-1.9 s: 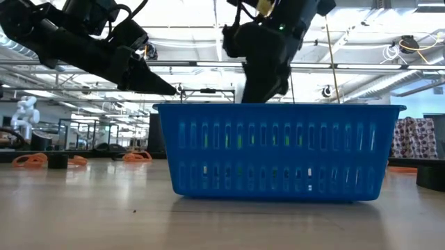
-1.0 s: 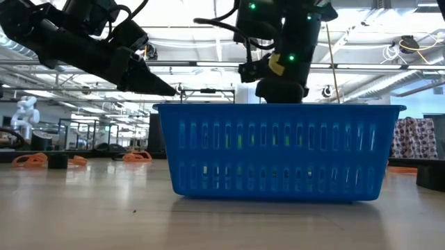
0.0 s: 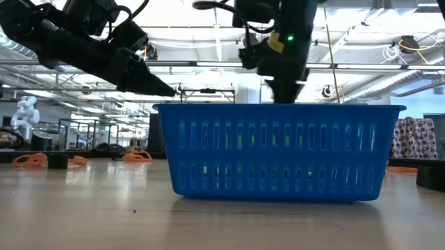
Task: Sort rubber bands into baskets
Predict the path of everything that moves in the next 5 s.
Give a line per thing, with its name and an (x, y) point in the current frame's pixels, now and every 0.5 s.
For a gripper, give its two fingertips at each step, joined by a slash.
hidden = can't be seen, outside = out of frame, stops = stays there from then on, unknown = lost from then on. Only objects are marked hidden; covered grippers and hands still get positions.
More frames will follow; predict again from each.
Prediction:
robot's right gripper: (280, 122)/(282, 120) (332, 129)/(333, 127) (337, 142)/(337, 142) (329, 145)/(329, 145) (330, 145)/(330, 145) (317, 145)/(317, 145) (330, 120)/(330, 120) (339, 144)/(340, 144) (338, 154)/(345, 152) (342, 164)/(351, 163) (351, 162)/(351, 162)

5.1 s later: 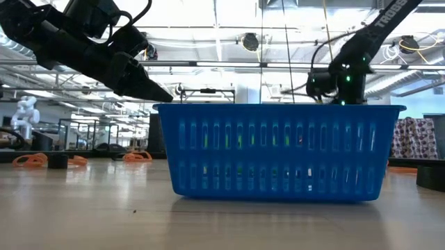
blue rubber band: hidden hidden (280, 96) hidden (240, 99) hidden hidden hidden hidden hidden hidden
robot's left gripper: (172, 100)/(172, 99) (171, 101)/(171, 101) (171, 102)/(170, 103) (178, 85)/(181, 86) (178, 96)/(181, 97) (178, 106)/(181, 108) stops
robot's right gripper: (346, 155)/(346, 155) (328, 128)/(328, 128) (276, 89)/(276, 89) (254, 106)/(254, 106) (245, 100)/(245, 100) (244, 99)/(244, 99) (245, 104)/(244, 105) (258, 119)/(259, 119) (268, 135)/(270, 135) (269, 166)/(272, 166) (264, 142)/(264, 142)

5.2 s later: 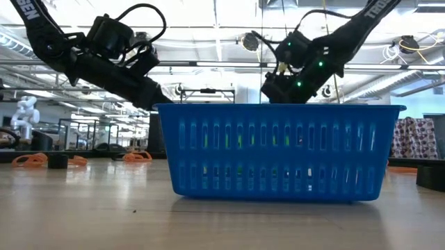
robot's left gripper: (177, 109)/(180, 111) (177, 109)/(180, 110) (177, 109)/(180, 110) (177, 109)/(180, 111) (177, 109)/(180, 111) (177, 109)/(180, 110) (178, 108)/(181, 109) (170, 120)/(174, 121) (142, 135)/(149, 137) (138, 156)/(144, 159) (144, 158)/(144, 158)
robot's right gripper: (262, 131)/(262, 131) (266, 159)/(271, 160) (273, 154)/(273, 154) (254, 119)/(254, 119) (244, 112)/(244, 112) (245, 106)/(245, 107) (253, 116)/(253, 119) (255, 117)/(254, 120) (255, 116)/(252, 116) (271, 109)/(268, 110) (274, 114)/(272, 114)

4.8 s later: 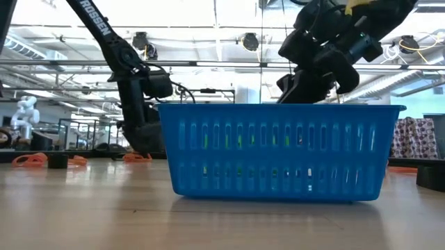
orange rubber band: (138, 157) (144, 142) hidden hidden hidden hidden hidden hidden hidden hidden hidden
robot's left gripper: (139, 157)/(143, 159) (147, 136)/(147, 136) (66, 99)/(66, 99) outside outside outside outside outside (1, 102)/outside (37, 133)/(28, 134) (43, 152)/(35, 154)
robot's right gripper: (274, 114)/(272, 114) (274, 114)/(272, 114) (275, 119)/(273, 120) (274, 116)/(271, 116) (267, 107)/(265, 107) (276, 115)/(275, 118) (279, 118)/(278, 120) (278, 116)/(276, 118) (278, 116)/(277, 119) (283, 121)/(282, 123) (286, 123)/(285, 125)

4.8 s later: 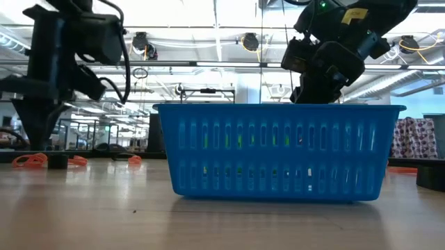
orange rubber band: (30, 160) (33, 156) (47, 130) hidden hidden hidden hidden hidden hidden hidden hidden
robot's left gripper: (42, 142)/(34, 146) (40, 160)/(34, 163) (46, 141)/(46, 141) outside outside outside (6, 92)/outside (156, 70)/(151, 66) (159, 69)/(155, 65) stops
robot's right gripper: (286, 123)/(285, 125) (288, 123)/(286, 125) (288, 123)/(286, 125) (300, 133)/(298, 135) (307, 132)/(304, 134) (307, 131)/(304, 134) (313, 119)/(311, 122) (393, 136)/(393, 138) outside outside outside

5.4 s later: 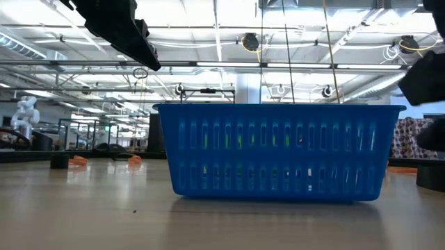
orange rubber band: hidden hidden hidden hidden hidden hidden hidden (296, 51) (295, 50) (290, 52) (285, 55)
robot's left gripper: (160, 69)/(156, 65) (160, 69)/(155, 65) (160, 69)/(155, 65) (160, 69)/(155, 65) (159, 69)/(154, 65) (159, 69)/(154, 65) (197, 74)/(192, 68) (269, 58)/(274, 46) (276, 55)/(281, 44) (282, 43)/(287, 30) (281, 45)/(286, 35)
robot's right gripper: outside outside outside outside outside outside (426, 99)/(426, 99) (305, 37)/(305, 37) (292, 45)/(292, 45) (287, 47)/(287, 47) (283, 49)/(283, 49)

